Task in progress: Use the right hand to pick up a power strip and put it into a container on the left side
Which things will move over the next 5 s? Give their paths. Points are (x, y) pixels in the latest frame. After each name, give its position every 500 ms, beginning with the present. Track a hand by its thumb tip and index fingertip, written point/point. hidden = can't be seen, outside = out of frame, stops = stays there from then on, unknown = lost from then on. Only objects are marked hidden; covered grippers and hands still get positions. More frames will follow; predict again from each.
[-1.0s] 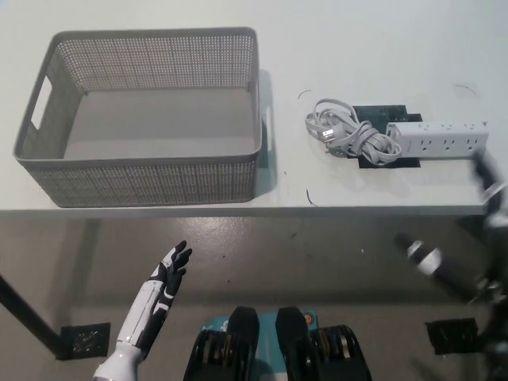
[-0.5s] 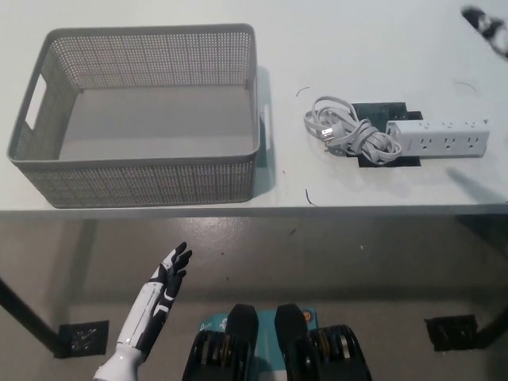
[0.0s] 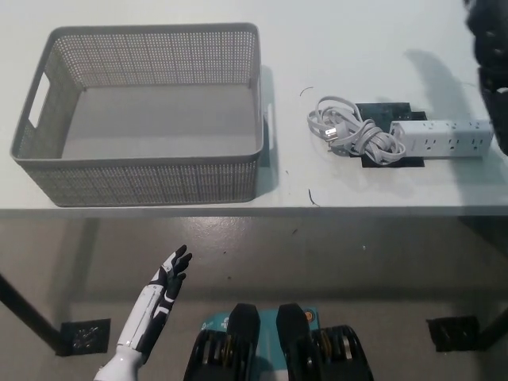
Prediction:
white power strip with bundled cord: (402, 137) (402, 137) (402, 137) (402, 137) (404, 137) (400, 138) (394, 138) (392, 100) (385, 33) (330, 3) (179, 16)
left robot hand: (184, 275)/(185, 246) (183, 275)/(185, 246) (176, 281)/(181, 244) (176, 280)/(183, 242) (178, 280)/(184, 240) (178, 280)/(184, 240) (179, 279)/(184, 240) (181, 270)/(187, 230) (181, 269)/(187, 230) (182, 271)/(188, 231) (190, 276)/(196, 236)
right robot hand: outside (342, 83)/(334, 7) (362, 95)/(347, 32) (375, 143)/(360, 94) (378, 175)/(372, 118) (364, 160)/(374, 109) (357, 150)/(375, 105) (349, 98)/(384, 58) outside outside outside

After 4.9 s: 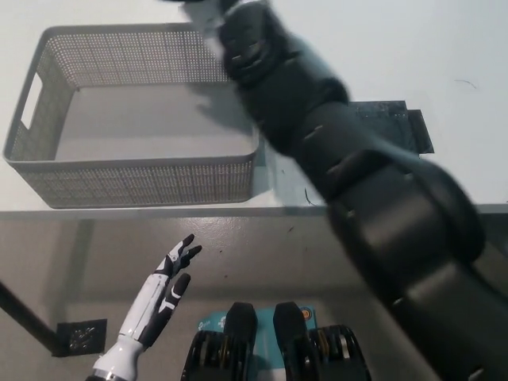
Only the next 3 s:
white power strip with bundled cord: (198, 10) (103, 37) (157, 103) (177, 118) stops
left robot hand: (187, 275)/(193, 235) (199, 281)/(206, 238) (204, 277)/(211, 233) (206, 271)/(214, 226) (206, 270)/(213, 228) (206, 273)/(213, 232) (206, 275)/(212, 237)
right robot hand: outside (9, 18)/(36, 0) (105, 23)/(120, 0) (161, 7)/(180, 0) (209, 28)/(225, 0) (300, 203)/(307, 129) (330, 341)/(337, 239)

